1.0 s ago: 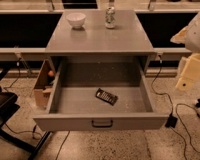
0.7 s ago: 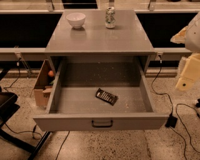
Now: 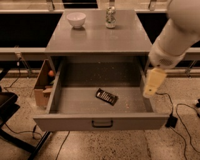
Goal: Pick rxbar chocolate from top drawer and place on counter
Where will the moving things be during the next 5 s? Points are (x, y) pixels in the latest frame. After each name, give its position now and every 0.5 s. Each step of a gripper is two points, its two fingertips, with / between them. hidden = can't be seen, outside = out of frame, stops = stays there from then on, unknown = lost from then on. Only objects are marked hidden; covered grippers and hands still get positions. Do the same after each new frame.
dark-wrapped rxbar chocolate: (107, 97) (107, 97) (107, 97) (107, 97) (107, 97) (106, 97) (106, 98) (106, 98) (106, 99) (107, 100) (107, 86)
robot gripper with yellow fingers: (147, 96)/(151, 64) (128, 97)/(132, 73) (116, 100)/(120, 79) (108, 103)/(113, 84) (103, 106)/(109, 87) (101, 108)/(107, 90) (102, 106)/(107, 92) (104, 104)/(107, 94) (104, 104)/(107, 95) (105, 105)/(108, 96) (105, 91)/(108, 81)

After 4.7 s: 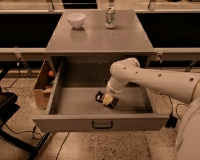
dark-wrapped rxbar chocolate: (107, 100) (107, 78) (108, 61) (110, 49) (112, 36) (113, 26) (109, 27) (104, 28) (103, 35) (104, 41) (104, 41)
robot gripper with yellow fingers: (105, 105)/(108, 96) (105, 84)/(108, 74) (106, 67)/(109, 57) (107, 54)/(110, 44) (110, 41)/(113, 31) (110, 31)/(114, 22) (106, 32)/(110, 22) (101, 33)/(105, 24) (100, 39)/(104, 31) (100, 45)/(105, 37) (101, 45)/(105, 37)

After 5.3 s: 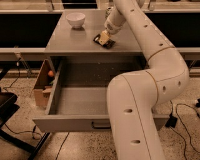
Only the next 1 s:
robot gripper with yellow fingers: (101, 45)/(106, 37) (99, 45)/(108, 31) (103, 37)/(112, 21)

